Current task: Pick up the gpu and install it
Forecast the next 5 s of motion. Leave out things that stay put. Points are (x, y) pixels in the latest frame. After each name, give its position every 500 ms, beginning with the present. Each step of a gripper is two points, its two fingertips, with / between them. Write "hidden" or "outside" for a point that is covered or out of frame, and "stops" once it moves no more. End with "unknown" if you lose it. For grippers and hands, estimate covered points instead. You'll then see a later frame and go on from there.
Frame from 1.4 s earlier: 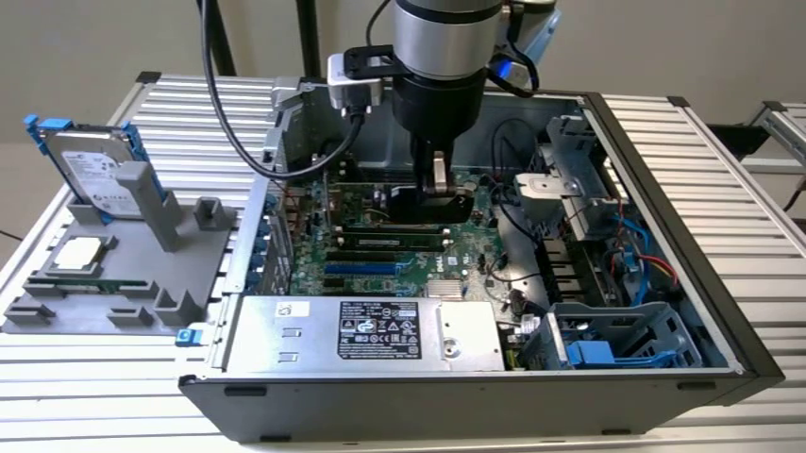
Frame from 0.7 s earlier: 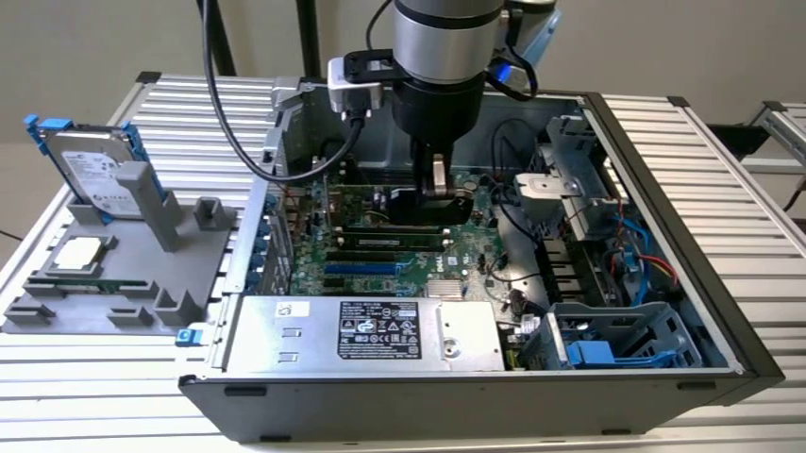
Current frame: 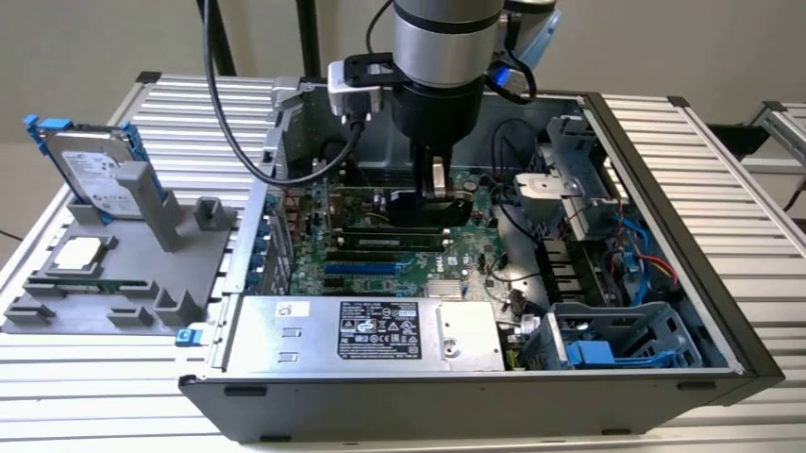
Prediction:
graphics card with black cooler: (402, 208) (402, 209) (402, 211) (401, 212) (401, 213) (401, 214) (399, 216) (398, 218) (396, 221) stops
gripper: (426, 208)/(426, 208) (426, 209)/(426, 209) (425, 211)/(425, 211) (425, 212)/(425, 212) (425, 213)/(425, 213) (425, 213)/(425, 213) (424, 214)/(424, 214) (421, 216)/(421, 216) (419, 219)/(419, 219) stops

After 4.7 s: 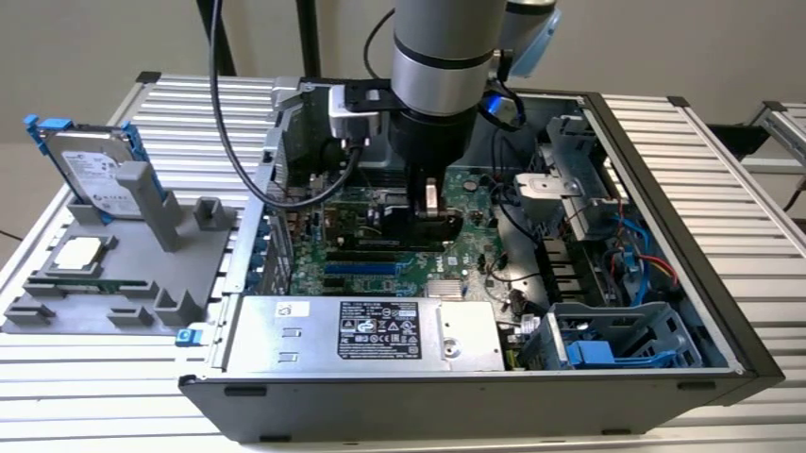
graphics card with black cooler: (394, 224) (393, 227) (392, 230) (391, 232) (389, 235) (387, 237) (385, 238) (382, 240) (378, 242) (374, 243) (368, 243)
gripper: (418, 222)/(418, 222) (417, 224)/(417, 224) (416, 227)/(416, 227) (415, 230)/(415, 230) (415, 234)/(415, 234) (414, 236)/(414, 236) (411, 238)/(411, 238) (409, 240)/(409, 240) (404, 242)/(404, 242) (401, 243)/(401, 243) (396, 244)/(396, 244)

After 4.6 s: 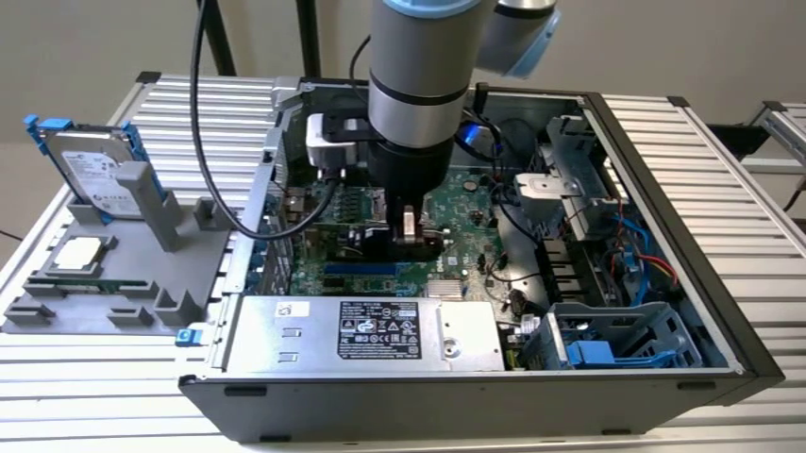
graphics card with black cooler: (373, 243) (367, 244) (362, 245) (357, 246) stops
gripper: (400, 243)/(400, 243) (395, 244)/(395, 244) (390, 246)/(390, 246) (385, 247)/(385, 247) stops

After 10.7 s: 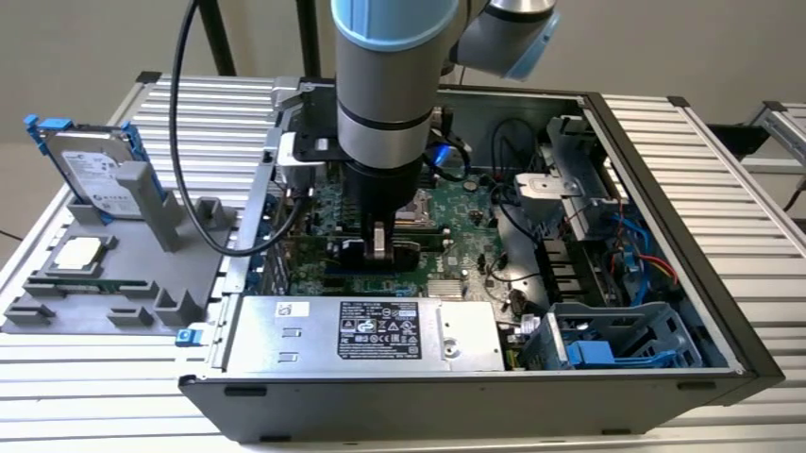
gripper: (376, 255)/(376, 255) (376, 256)/(376, 256) (376, 257)/(376, 257) (375, 257)/(375, 257) (375, 257)/(375, 257) (375, 259)/(375, 259) (375, 260)/(375, 260) (375, 260)/(375, 260) (374, 226)/(376, 286) (374, 220)/(377, 280) (375, 208)/(378, 269)

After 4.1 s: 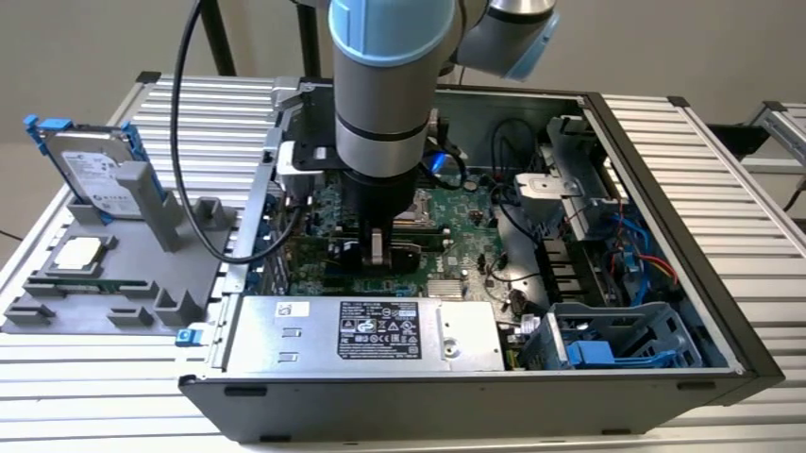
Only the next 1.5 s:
gripper: (374, 226)/(376, 286) (374, 218)/(377, 278) (375, 205)/(378, 267) (376, 236)/(376, 236)

